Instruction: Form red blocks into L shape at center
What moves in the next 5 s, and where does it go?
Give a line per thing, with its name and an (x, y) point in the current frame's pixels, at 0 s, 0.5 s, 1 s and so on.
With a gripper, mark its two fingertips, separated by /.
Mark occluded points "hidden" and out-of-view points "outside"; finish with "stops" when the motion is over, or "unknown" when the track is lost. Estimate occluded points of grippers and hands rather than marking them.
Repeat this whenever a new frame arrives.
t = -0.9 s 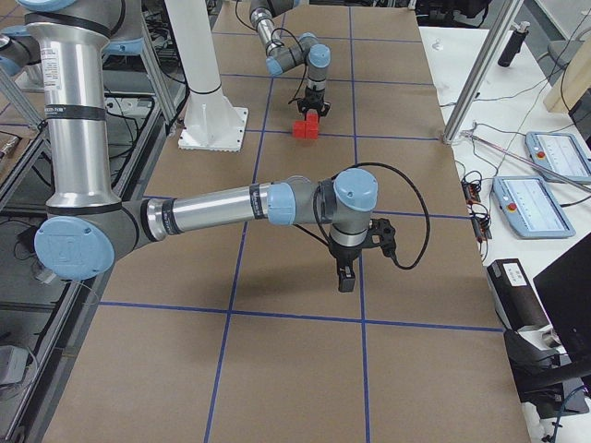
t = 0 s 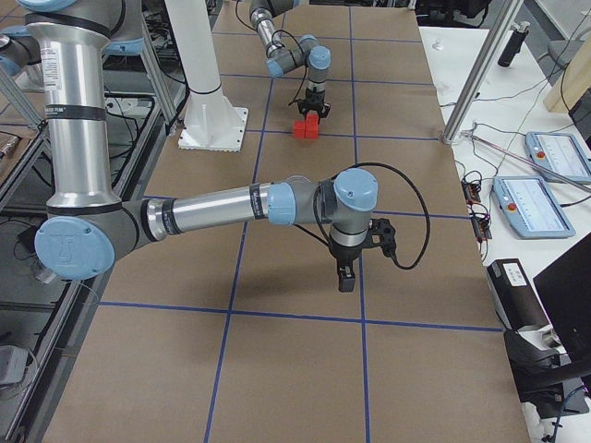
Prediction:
robot's left gripper: (317, 125)/(306, 123) (320, 124)/(304, 121) (322, 121)/(302, 118) (324, 107)/(303, 106) (345, 84)/(325, 87) (350, 52)/(338, 61) (345, 14)/(340, 23) outside outside stops
robot's right gripper: (338, 258)/(343, 289) (338, 258)/(343, 289) (338, 258)/(343, 289) (338, 258)/(343, 289) (337, 259)/(342, 290) (336, 260)/(341, 291) (334, 263)/(339, 294) (327, 270)/(330, 302) (322, 275)/(324, 307) (320, 279)/(321, 311) (315, 282)/(315, 314)

